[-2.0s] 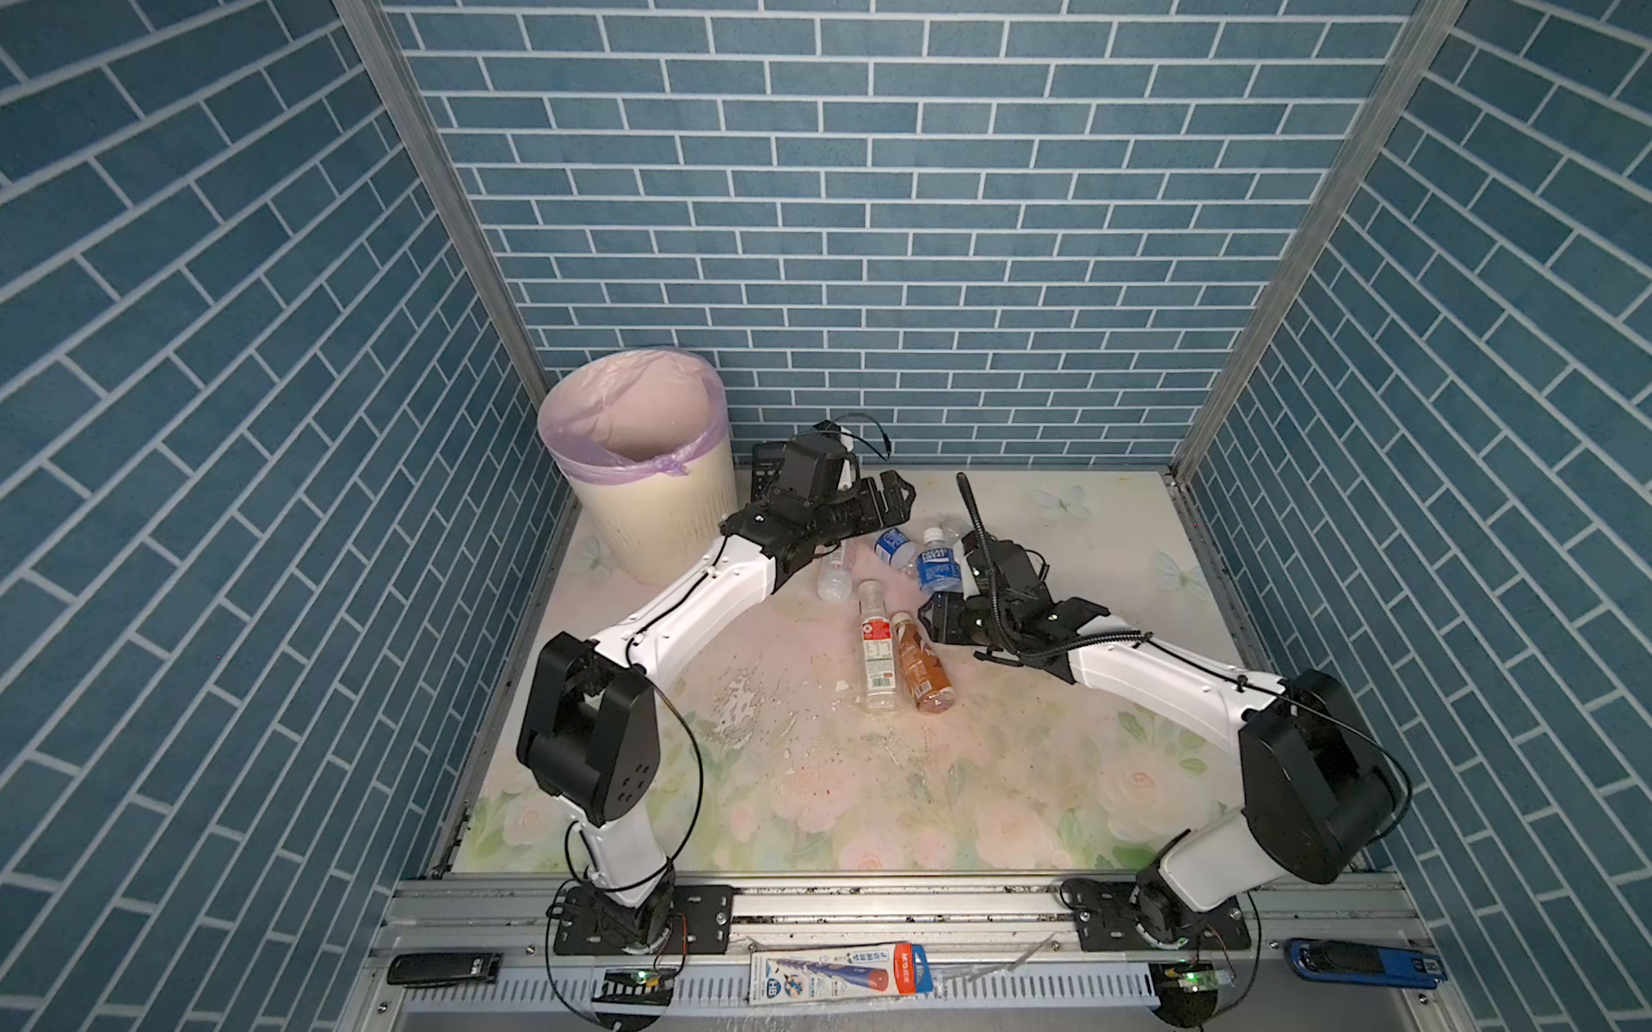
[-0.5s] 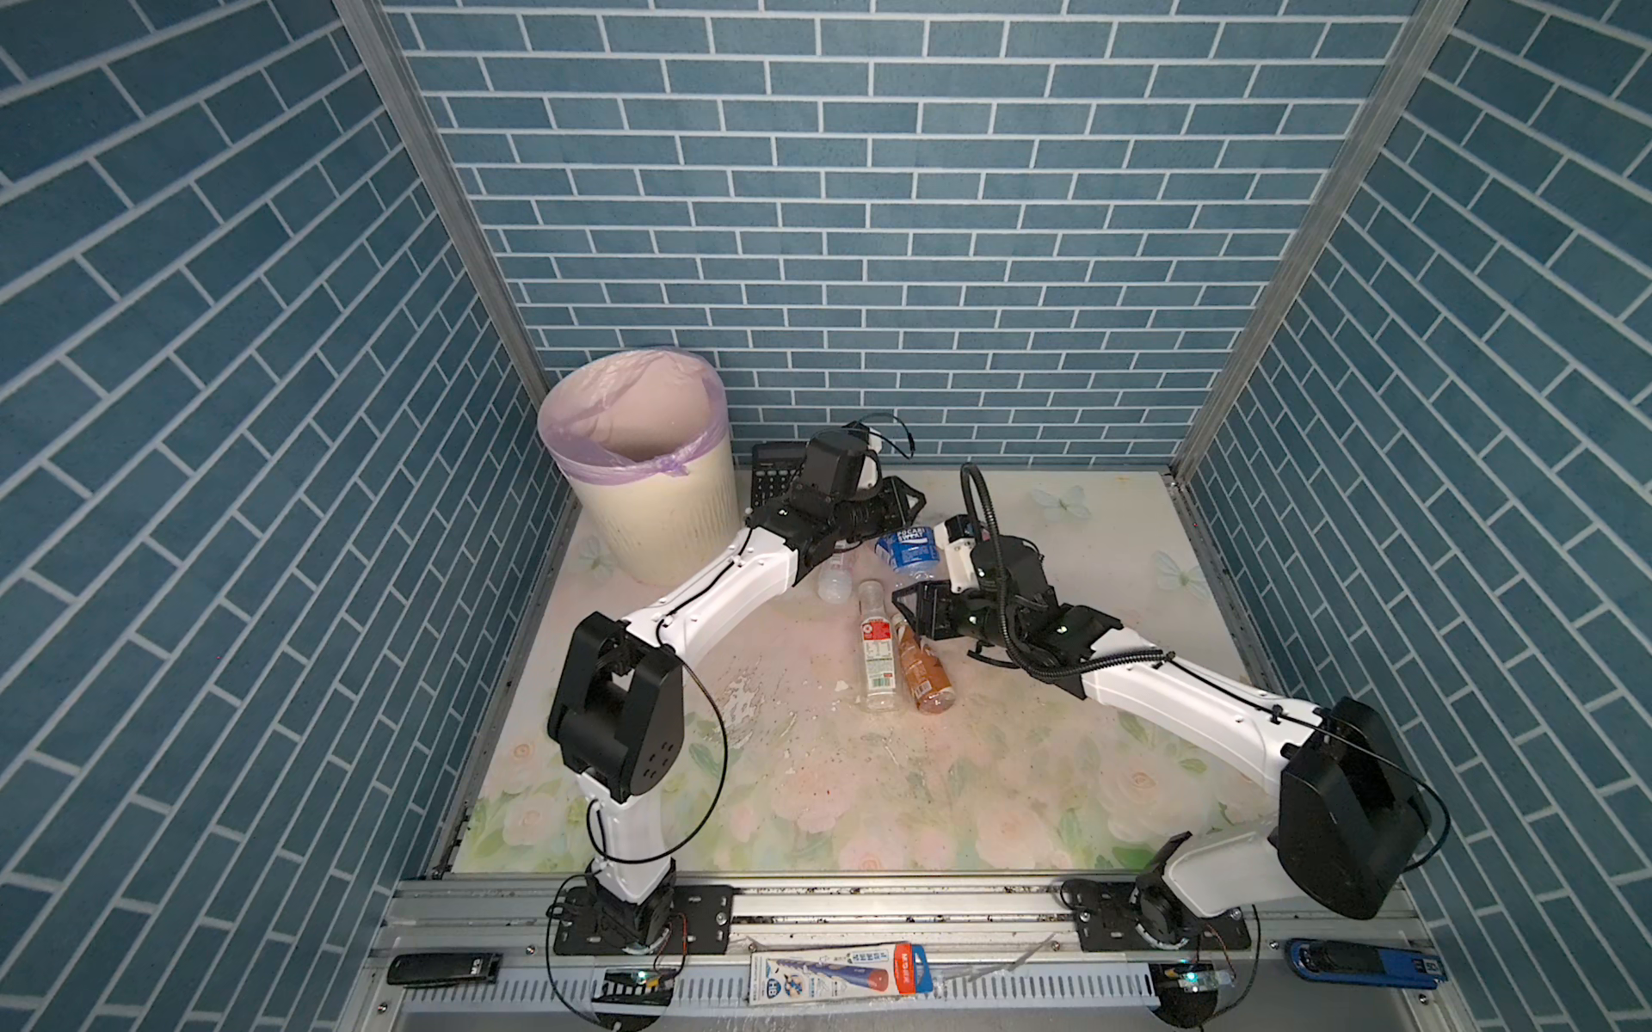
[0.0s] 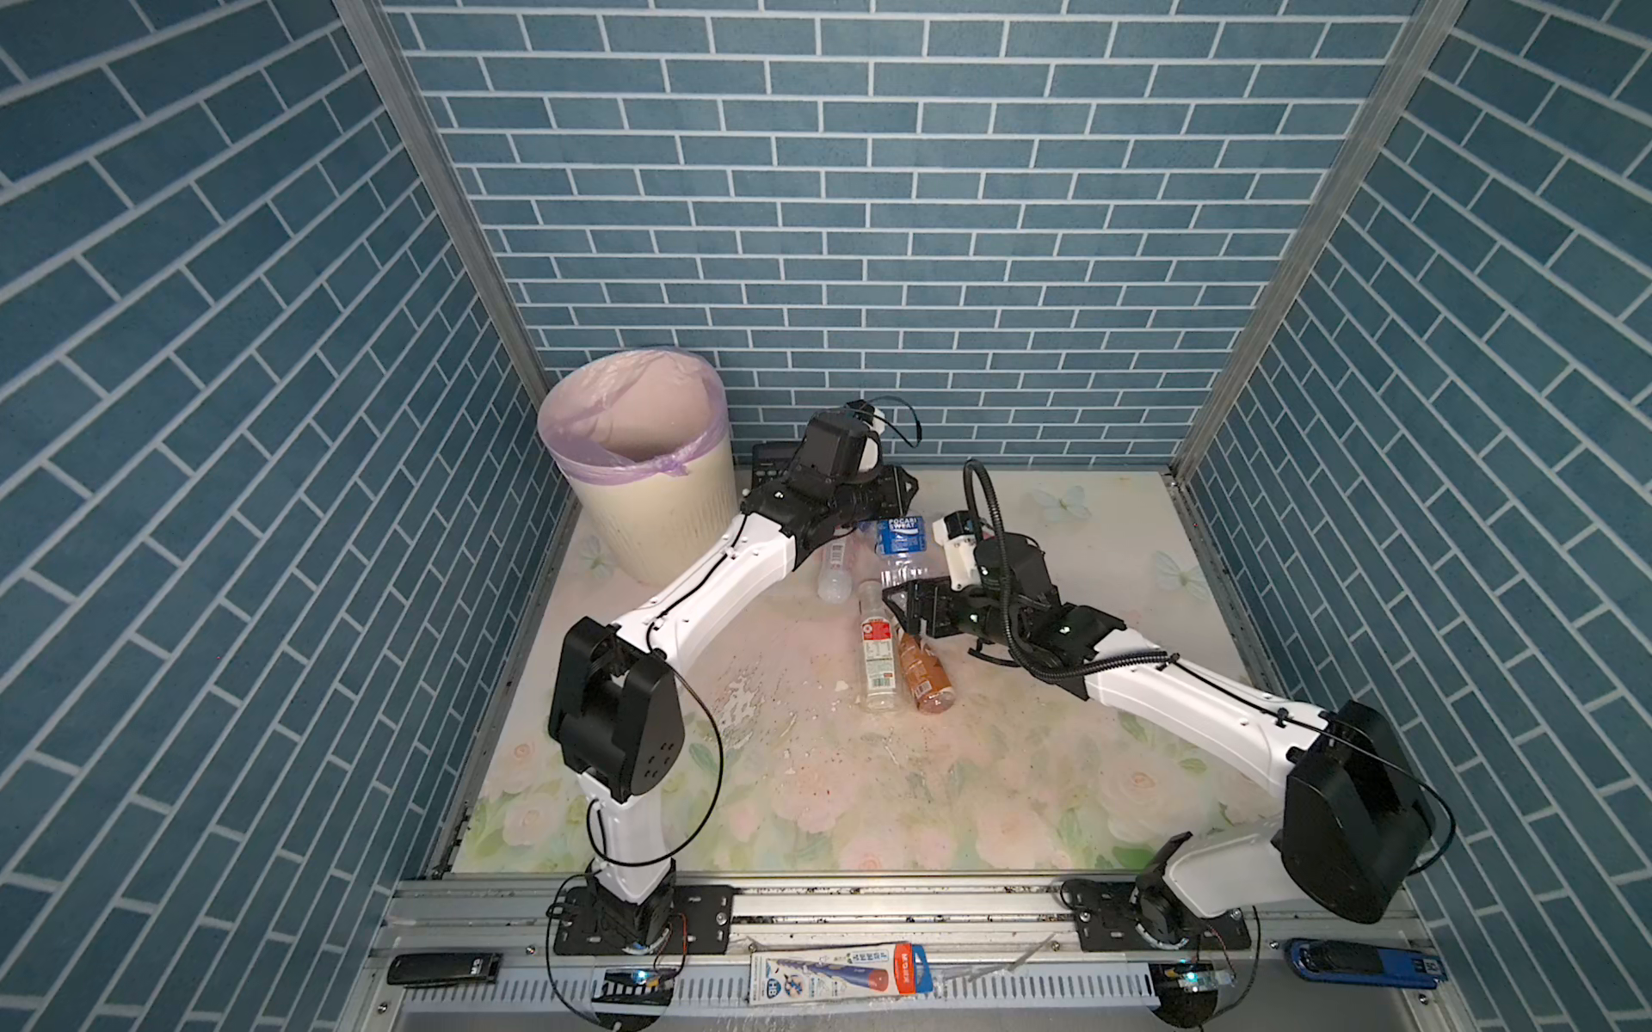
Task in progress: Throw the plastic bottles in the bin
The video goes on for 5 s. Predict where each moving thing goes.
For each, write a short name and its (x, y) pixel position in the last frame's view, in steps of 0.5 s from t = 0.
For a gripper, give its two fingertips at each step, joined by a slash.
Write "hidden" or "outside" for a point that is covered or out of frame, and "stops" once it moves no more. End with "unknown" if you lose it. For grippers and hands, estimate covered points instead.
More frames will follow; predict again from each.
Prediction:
blue-label water bottle with white cap: (901, 550) (860, 495) hidden hidden hidden hidden hidden hidden hidden hidden hidden
robot's left gripper: (900, 488)/(918, 486) (868, 413)/(889, 419) (861, 347)/(880, 364) (827, 252)/(849, 274) (644, 277)/(700, 307) (656, 280)/(736, 313) (796, 359)/(867, 388) (832, 458)/(896, 455) (869, 513)/(922, 494) (875, 525)/(926, 503) (877, 530)/(927, 508)
robot's right gripper: (884, 594)/(930, 588) (889, 555)/(940, 542) (860, 520)/(907, 503) (858, 472)/(903, 454) (858, 467)/(899, 455) (860, 470)/(901, 460) (930, 468)/(978, 470) (991, 522)/(1046, 525) (978, 542)/(1028, 535) (971, 559)/(1012, 552) (971, 566)/(1003, 561)

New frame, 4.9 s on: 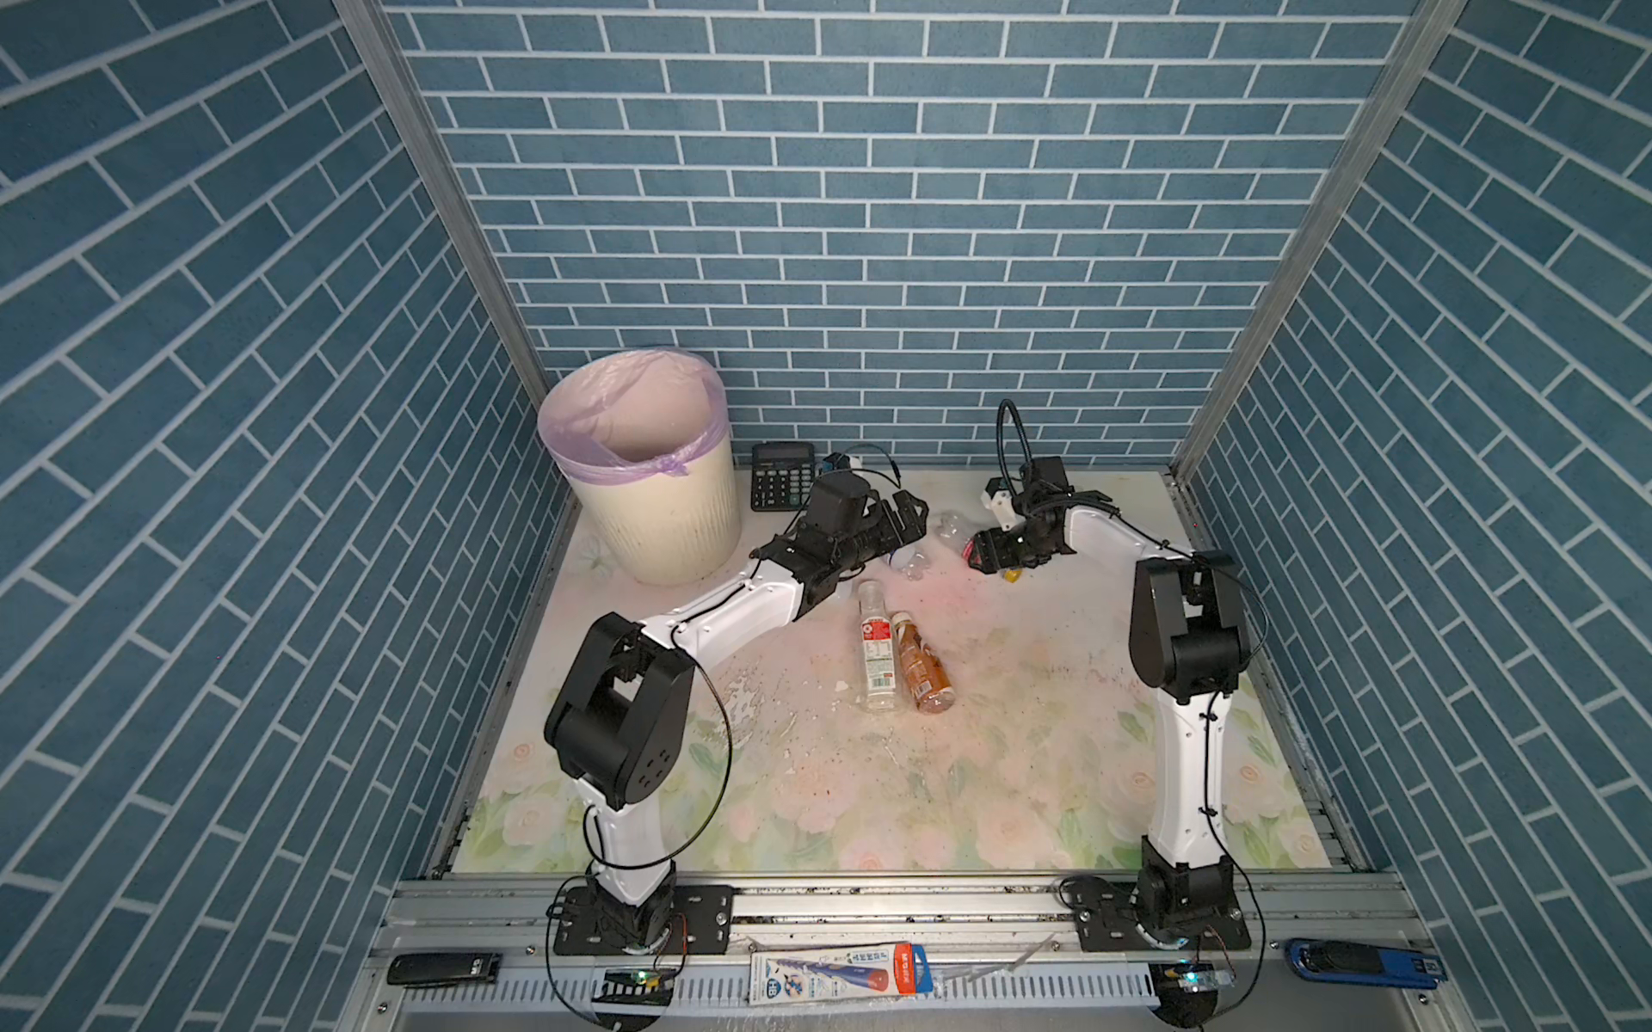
red-label bottle with yellow cap: (976, 547) (973, 544) (983, 524) (960, 514) (926, 526) (924, 524) (910, 514) (875, 490) (805, 421) hidden hidden
robot's left gripper: (877, 530)/(927, 507) (879, 537)/(928, 513) (882, 541)/(929, 515) (895, 517)/(940, 487) (895, 516)/(931, 490) (903, 509)/(928, 490) (887, 505)/(913, 488) (841, 458)/(873, 449) (789, 358)/(832, 373) (666, 233)/(720, 256) (611, 365)/(684, 381)
robot's right gripper: (971, 563)/(1004, 558) (972, 568)/(998, 563) (977, 549)/(1004, 546) (945, 544)/(973, 538) (913, 546)/(940, 538) (911, 546)/(938, 538) (910, 547)/(944, 537) (911, 542)/(958, 526) (888, 493)/(932, 471) (858, 463)/(902, 441) (853, 470)/(897, 450)

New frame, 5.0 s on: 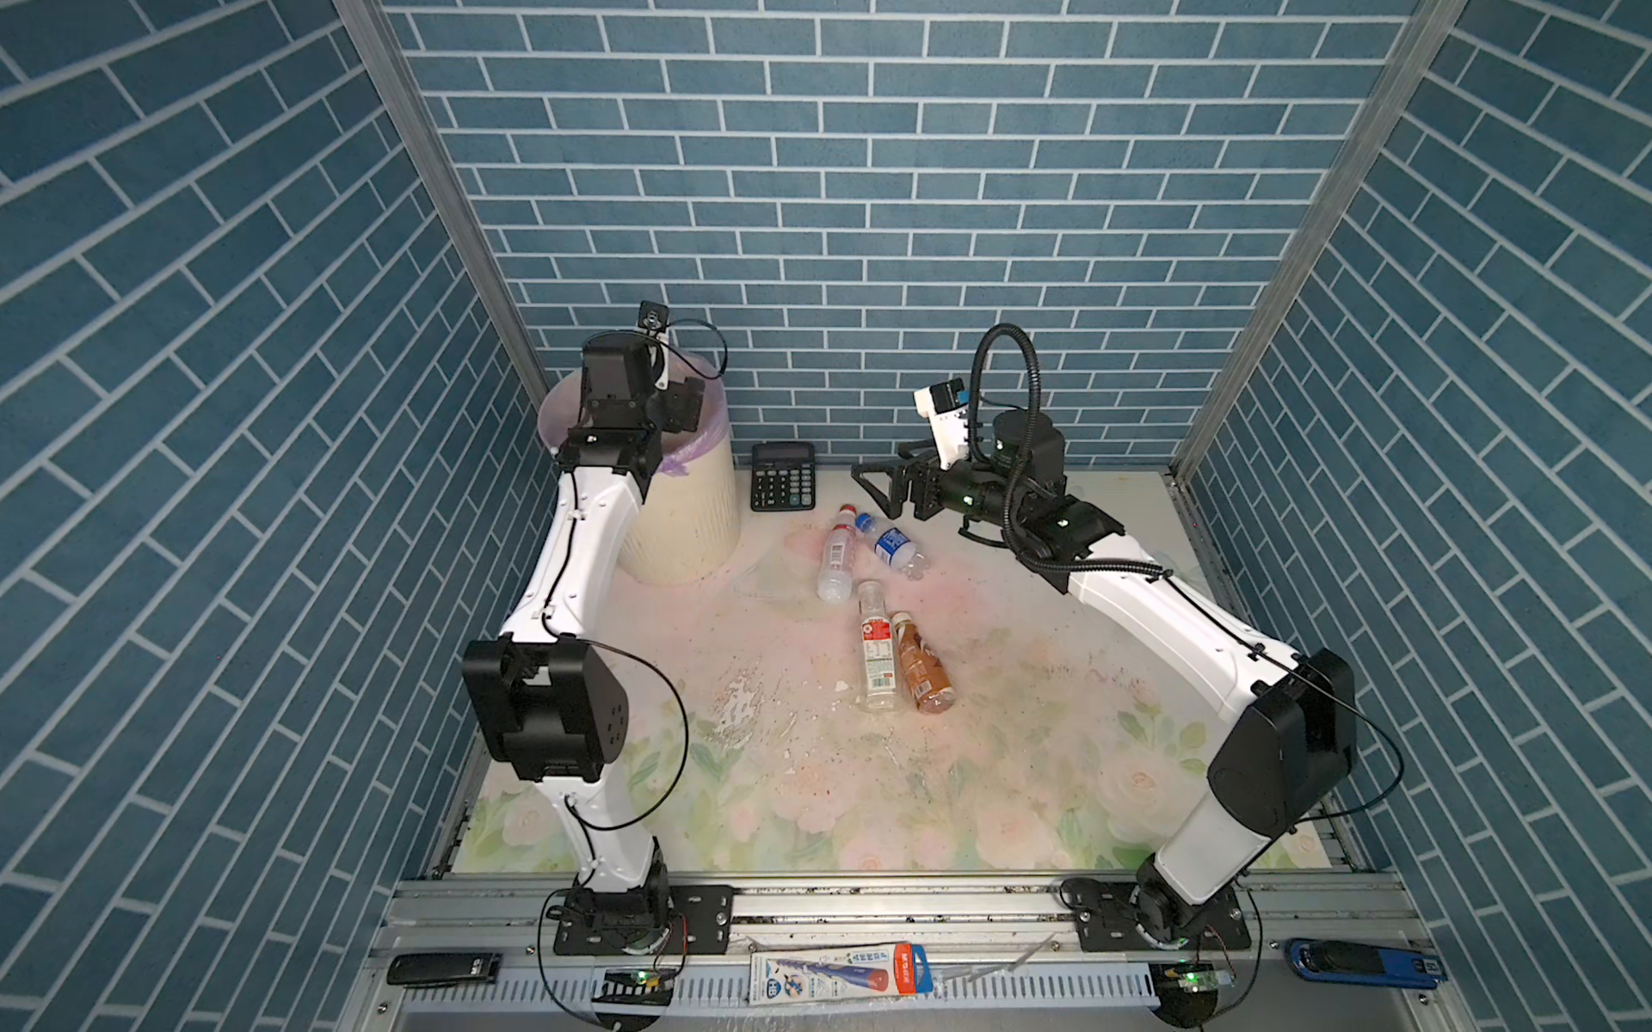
orange-brown bottle: (921, 666) (921, 666) (921, 666) (921, 666) (921, 666) (920, 662) (927, 652) (947, 642) (941, 605) (922, 579) (905, 563)
robot's left gripper: (612, 365)/(685, 381) (681, 320)/(762, 332) (788, 397)/(860, 408) (821, 508)/(885, 509) (823, 582)/(881, 572) (829, 613)/(884, 602) (834, 621)/(889, 610) (842, 598)/(898, 586) (854, 571)/(906, 551) (877, 550)/(916, 525) (887, 532)/(906, 518)
robot's right gripper: (853, 470)/(897, 450) (857, 475)/(903, 457) (887, 500)/(940, 485) (922, 563)/(979, 552) (918, 654)/(966, 642) (913, 686)/(953, 676) (912, 679)/(943, 673) (943, 673)/(973, 670) (942, 639)/(971, 636) (911, 591)/(938, 587) (902, 597)/(928, 592)

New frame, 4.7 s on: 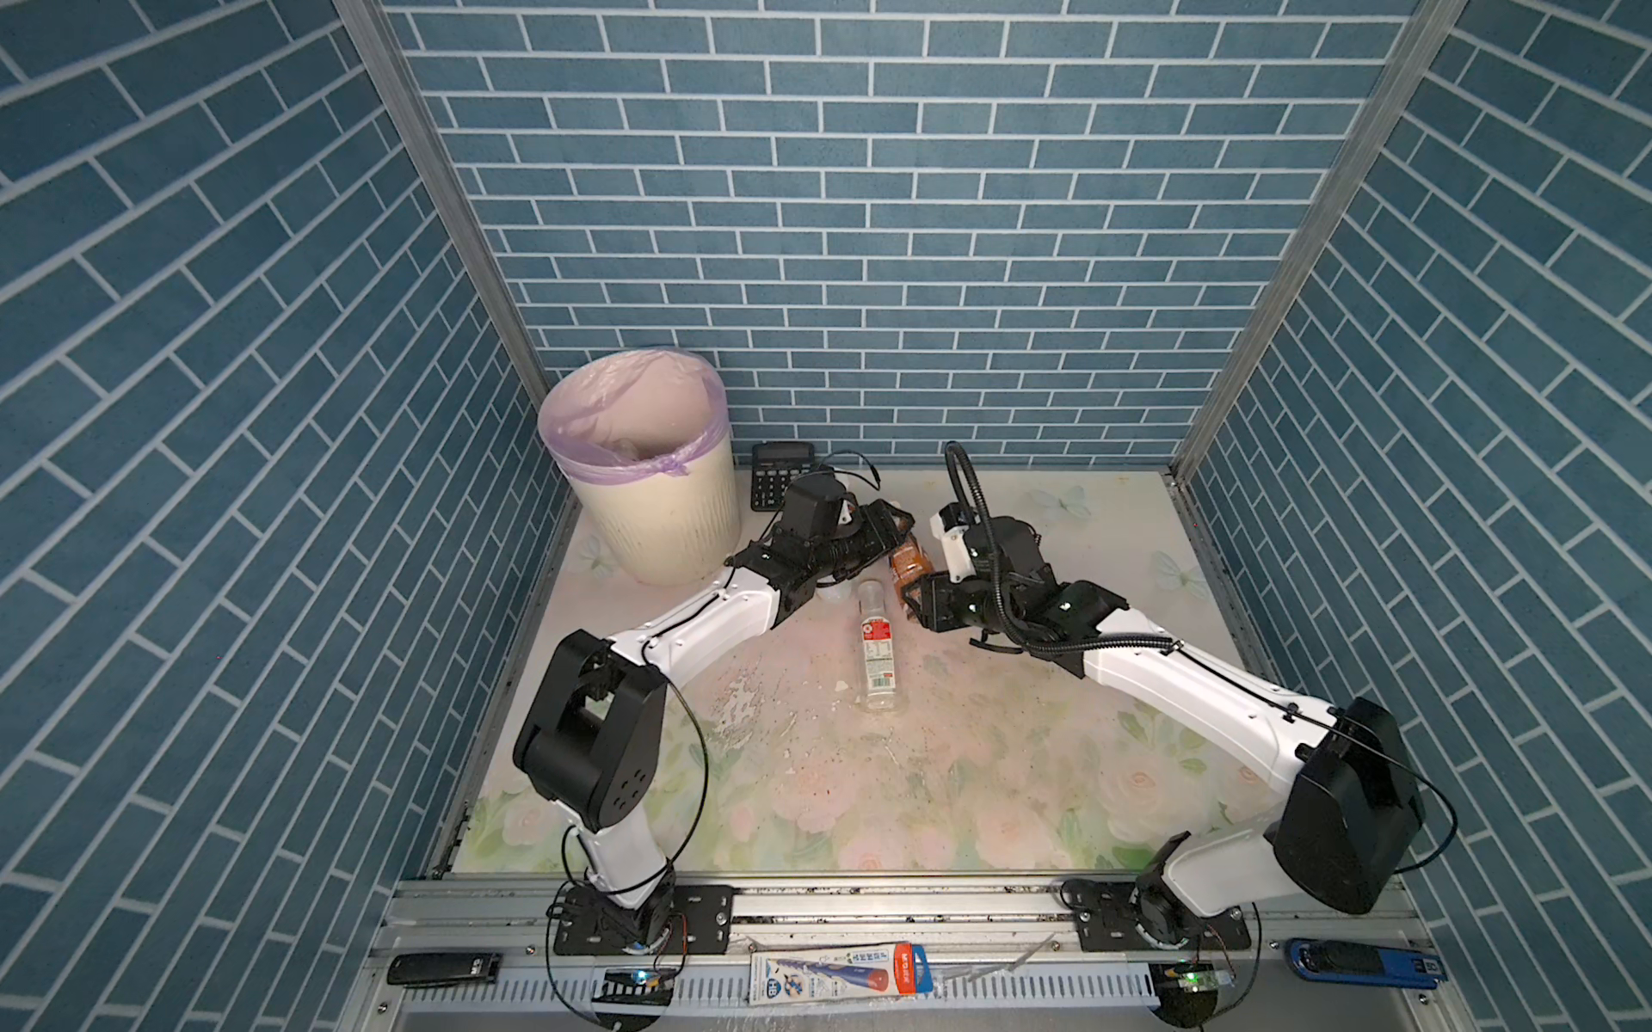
orange-brown bottle: (914, 570) (899, 559) (878, 539) (847, 488) (774, 400) hidden hidden hidden (663, 444) stops
robot's left gripper: (880, 542)/(911, 519) (890, 529)/(906, 517) (859, 500)/(875, 487) (821, 428)/(842, 419) (750, 309)/(781, 313) (687, 166)/(729, 178) (616, 297)/(689, 306) (649, 284)/(733, 289) (770, 397)/(842, 396) (788, 493)/(853, 483) (784, 539)/(847, 526)
robot's right gripper: (904, 592)/(931, 588) (900, 595)/(927, 591) (873, 569)/(913, 561) (872, 525)/(926, 515) (850, 447)/(902, 433) (829, 430)/(877, 414) (824, 444)/(871, 430) (830, 451)/(877, 439) (881, 513)/(932, 507) (892, 593)/(946, 585) (876, 629)/(929, 620)

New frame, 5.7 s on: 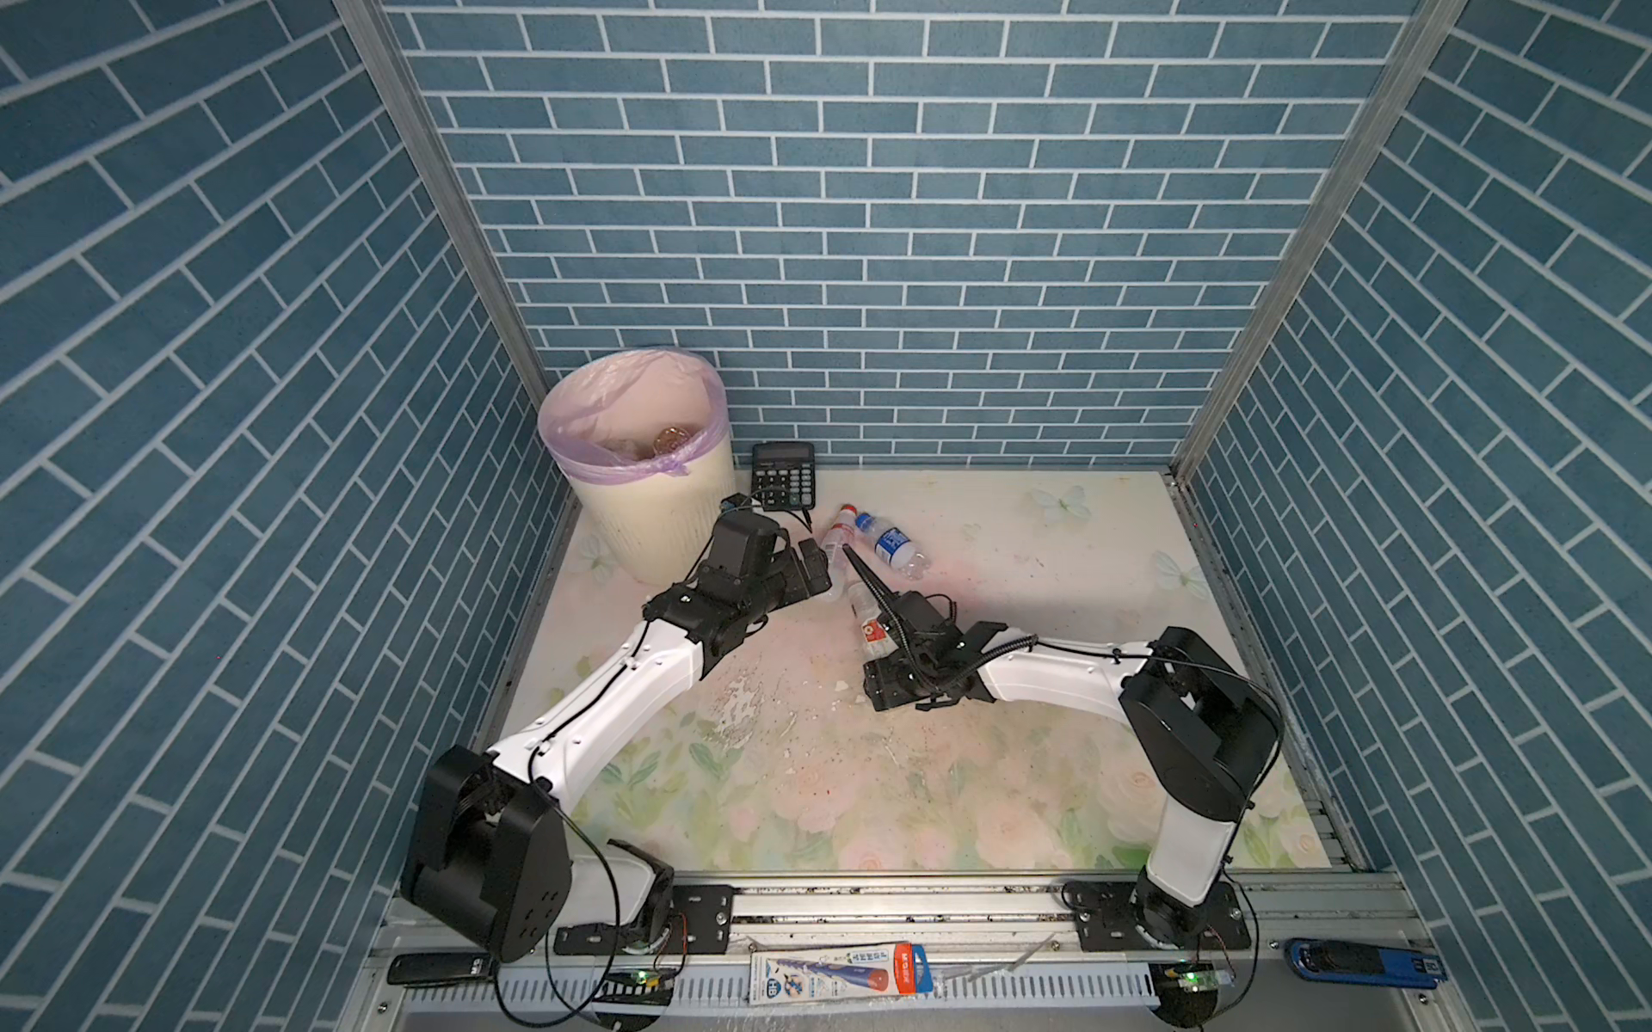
square clear bottle with red and white label: (875, 637) (901, 618) (911, 604) (903, 593) (896, 596) (888, 591) (849, 565) (817, 475) (757, 380) (721, 248) (696, 234)
robot's left gripper: (766, 579)/(825, 558) (779, 582)/(834, 560) (820, 570)/(869, 548) (856, 556)/(892, 539) (866, 548)/(888, 538) (867, 541)/(889, 531) (831, 503)/(856, 497) (803, 405)/(833, 407) (744, 293)/(779, 305) (705, 179)/(748, 201) (693, 172)/(736, 195)
robot's right gripper: (867, 687)/(910, 676) (904, 675)/(933, 668) (906, 651)/(935, 644) (892, 636)/(920, 630) (884, 639)/(911, 632) (876, 637)/(911, 627) (870, 624)/(919, 607) (858, 539)/(908, 519) (819, 500)/(866, 482) (805, 469)/(852, 450) (824, 439)/(869, 423)

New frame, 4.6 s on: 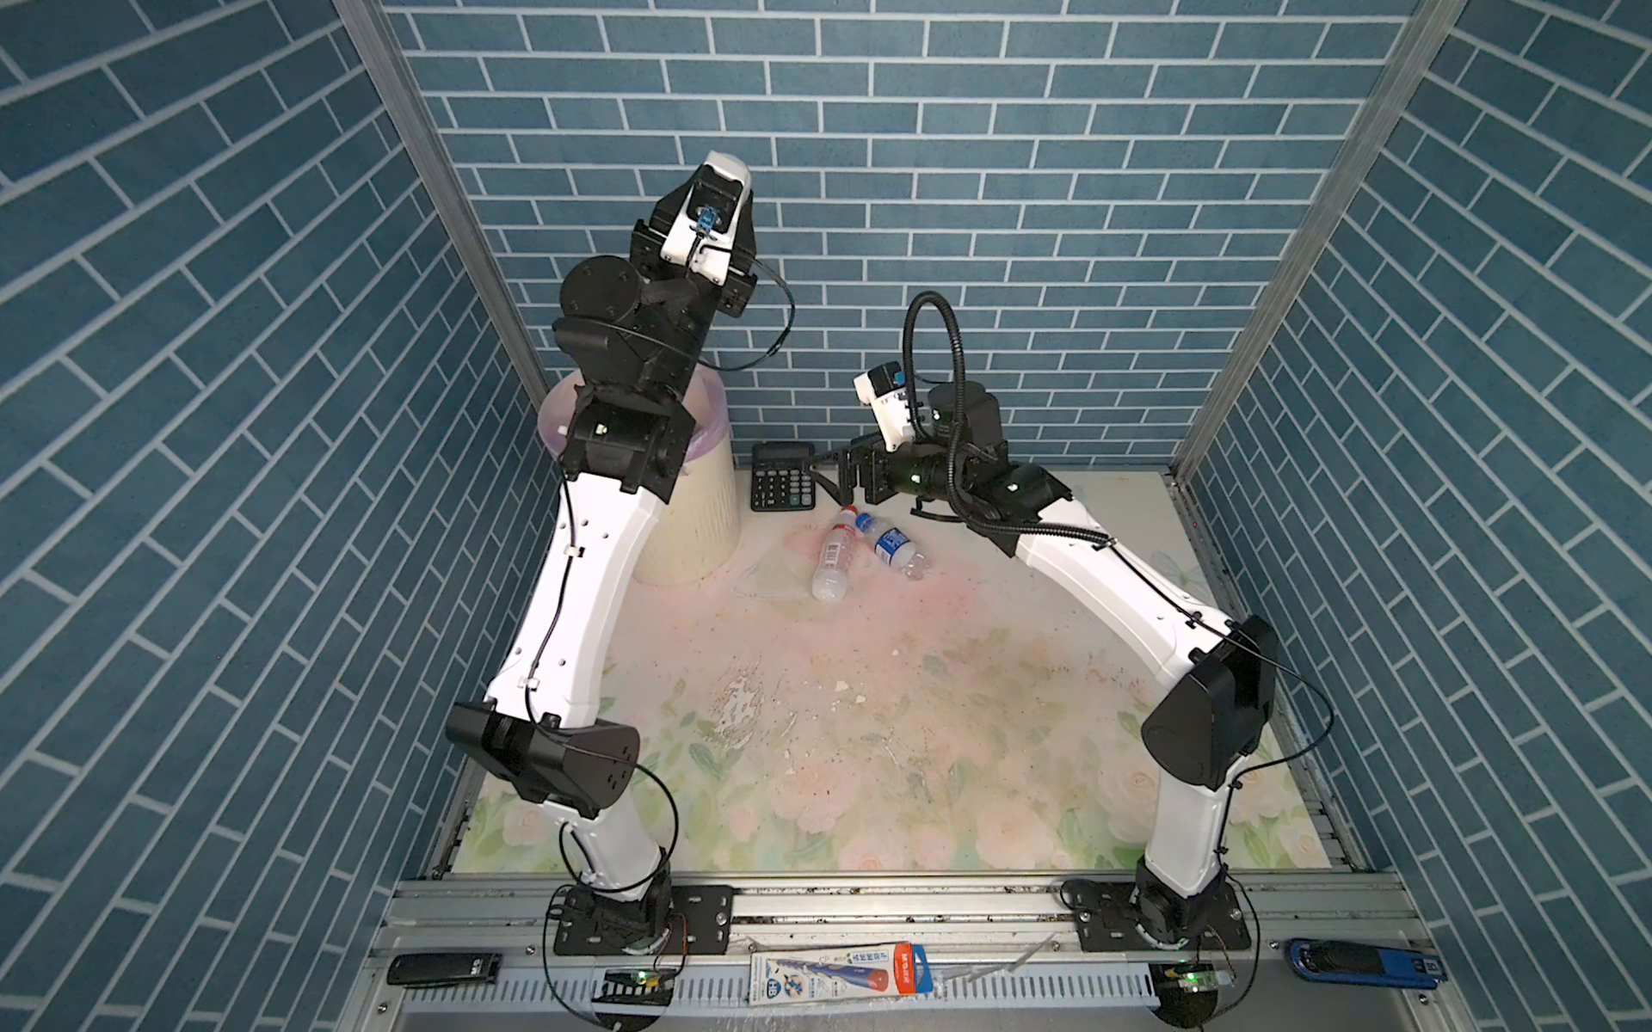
square clear bottle with red and white label: (715, 219) (692, 237) hidden hidden (661, 439) stops
robot's left gripper: (705, 172)/(748, 195) (680, 200)/(719, 220) (635, 307)/(710, 330) (676, 298)/(755, 316) (787, 413)/(850, 404) (827, 544)/(876, 518) (831, 576)/(876, 546) (830, 581)/(874, 550) (823, 592)/(866, 560) (838, 583)/(876, 546) (848, 541)/(873, 505)
robot's right gripper: (806, 463)/(852, 444) (825, 437)/(870, 423) (824, 440)/(868, 427) (853, 452)/(898, 445) (917, 490)/(963, 491) (905, 550)/(947, 548) (896, 557)/(931, 553) (893, 572)/(920, 566) (904, 586)/(931, 580) (912, 586)/(940, 580) (895, 578)/(923, 569)

